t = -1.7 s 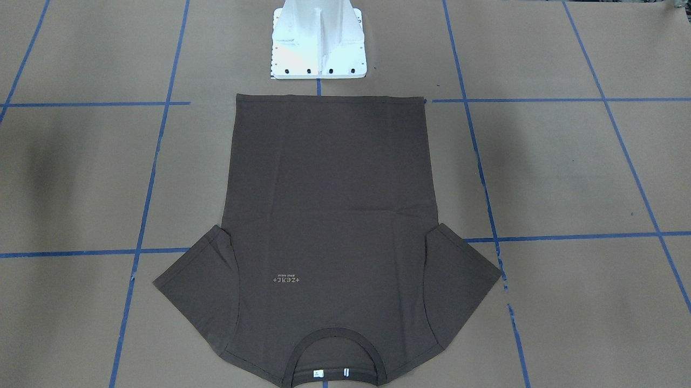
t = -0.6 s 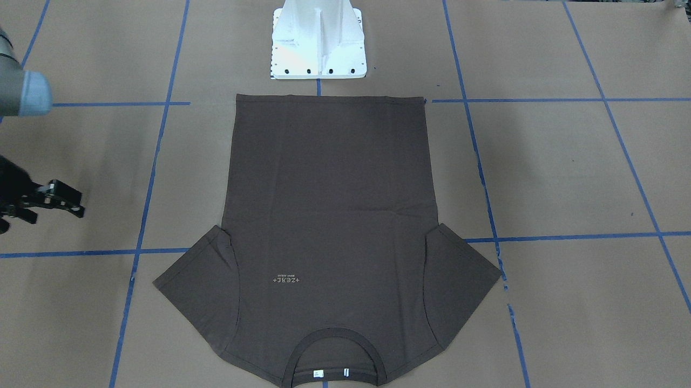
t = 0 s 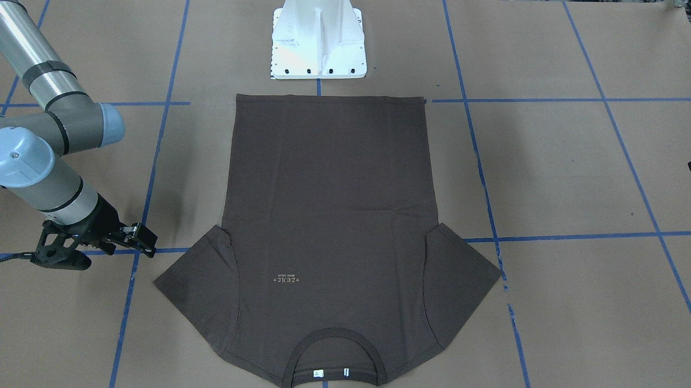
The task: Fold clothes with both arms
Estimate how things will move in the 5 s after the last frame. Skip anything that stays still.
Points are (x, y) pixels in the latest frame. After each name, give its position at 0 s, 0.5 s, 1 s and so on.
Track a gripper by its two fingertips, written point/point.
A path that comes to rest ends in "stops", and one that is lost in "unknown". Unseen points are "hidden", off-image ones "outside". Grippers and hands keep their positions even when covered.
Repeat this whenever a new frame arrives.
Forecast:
robot's left gripper: outside/(689, 168) outside/(689, 167) outside/(687, 165) outside/(686, 163) outside/(686, 162) outside/(682, 159) outside/(681, 157) outside/(681, 158) outside/(659, 167) (594, 216)/(558, 210) (532, 246)/(498, 247)
robot's right gripper: (152, 256)/(115, 254) (155, 285)/(118, 280) (160, 284)/(127, 279) (169, 283)/(139, 279) (160, 284)/(155, 283) (169, 286)/(169, 286) (210, 282)/(210, 282) (254, 289)/(254, 289) (277, 289)/(264, 286) (265, 282)/(226, 274) (199, 288)/(161, 279)

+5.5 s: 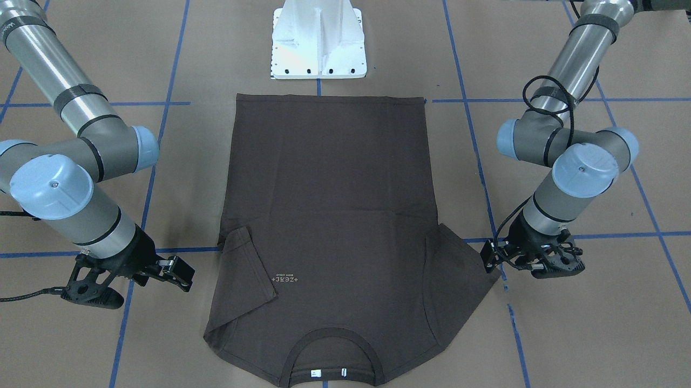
robot's left gripper: (517, 267)/(488, 269) (508, 266)/(482, 269) (502, 268)/(482, 270) (500, 270)/(482, 272) (487, 273)/(485, 273) (469, 274)/(468, 274) (423, 267)/(422, 267) (411, 272)/(394, 274) (410, 234)/(382, 233) (419, 206)/(392, 202) (420, 206)/(393, 201)
robot's right gripper: (188, 288)/(148, 283) (190, 287)/(150, 282) (190, 286)/(150, 282) (190, 286)/(150, 281) (190, 285)/(150, 281) (189, 285)/(149, 281) (188, 285)/(148, 281) (197, 280)/(158, 276) (254, 216)/(220, 212) (268, 136)/(238, 128) (255, 115)/(230, 101)

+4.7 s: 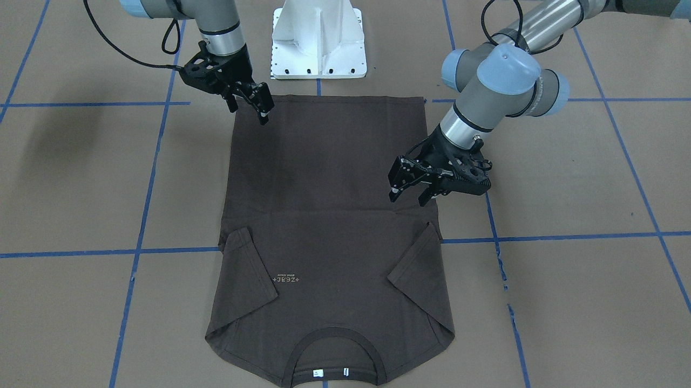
robot's left gripper: (419, 205)/(392, 201) (420, 206)/(393, 202) (422, 207)/(395, 203) (425, 207)/(398, 204) (426, 207)/(399, 204) (427, 207)/(400, 204) (434, 168)/(410, 166) (429, 114)/(410, 115) (420, 96)/(402, 98) (422, 97)/(405, 101) (420, 99)/(407, 102)
robot's right gripper: (264, 123)/(236, 112) (252, 111)/(230, 97) (253, 102)/(233, 90) (252, 104)/(233, 91) (251, 107)/(234, 95) (244, 101)/(243, 101) stops

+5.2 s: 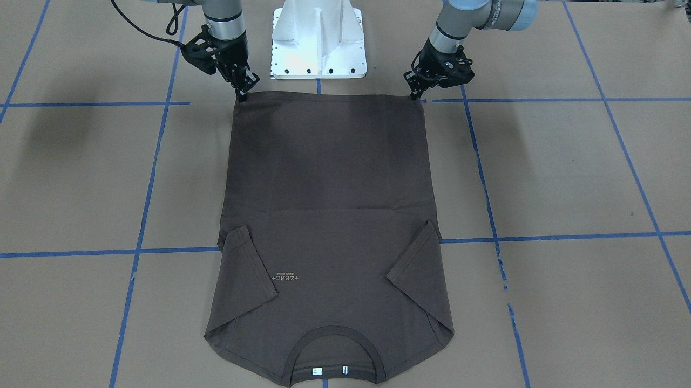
dark brown T-shirt: (329, 240) (329, 229) (330, 227) (332, 229) (335, 239) (339, 252) stops
robot's left gripper: (415, 99)/(409, 101) (403, 84)/(403, 84) (391, 47)/(390, 47) (389, 88)/(388, 88) (422, 179)/(422, 179) (446, 225)/(445, 225) (454, 250)/(453, 250) (452, 263)/(448, 265) (456, 266)/(445, 269) (453, 255)/(442, 257) (454, 254)/(443, 256)
robot's right gripper: (243, 101)/(243, 101) (242, 97)/(241, 97) (230, 70)/(229, 70) (237, 106)/(237, 105) (226, 191)/(225, 191) (224, 263)/(223, 263) (227, 289)/(226, 289) (236, 299)/(223, 290) (252, 288)/(222, 270) (247, 214)/(220, 198) (242, 196)/(223, 181)

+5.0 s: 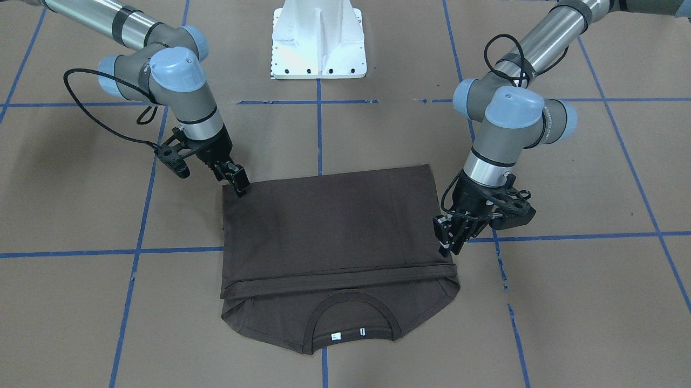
dark brown T-shirt: (336, 255) (336, 255) (328, 242) (307, 202) (285, 163) (276, 147) stops
robot's left gripper: (454, 254)/(443, 256) (454, 254)/(444, 256) (455, 255)/(445, 257) (450, 253)/(440, 256) (407, 218)/(398, 219) (371, 163)/(362, 165) (378, 123)/(368, 126) (379, 127)/(369, 131) (384, 134)/(374, 138) (386, 140)/(380, 143) (392, 149)/(392, 149)
robot's right gripper: (243, 196)/(223, 181) (239, 194)/(226, 184) (231, 186)/(230, 186) (225, 140)/(225, 140) (235, 48)/(234, 48) (235, 73)/(220, 67) (215, 122)/(190, 110) (215, 136)/(190, 124) stops

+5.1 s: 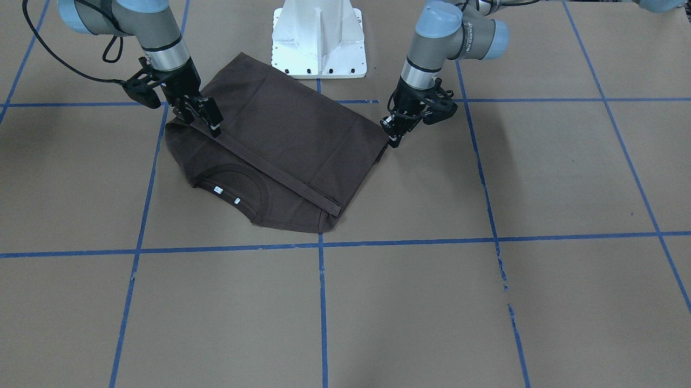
dark brown T-shirt: (276, 147) (276, 147) (276, 147) (278, 147) (283, 150) (288, 153) (302, 171) (327, 205) (340, 224) (343, 228) (343, 228)
robot's left gripper: (392, 148)/(392, 148) (390, 137)/(379, 141) (389, 134)/(378, 138) (391, 134)/(381, 139) (384, 136)/(384, 136) (387, 138)/(387, 138) (417, 174)/(416, 174) (424, 262)/(424, 262) (435, 307)/(424, 310) (434, 233)/(420, 235) (443, 223)/(429, 225)
robot's right gripper: (217, 137)/(193, 125) (218, 137)/(193, 125) (219, 137)/(194, 125) (219, 136)/(195, 125) (221, 137)/(196, 125) (222, 137)/(197, 125) (221, 138)/(197, 127) (220, 139)/(196, 127) (236, 141)/(211, 131) (291, 146)/(261, 138) (318, 143)/(282, 141)

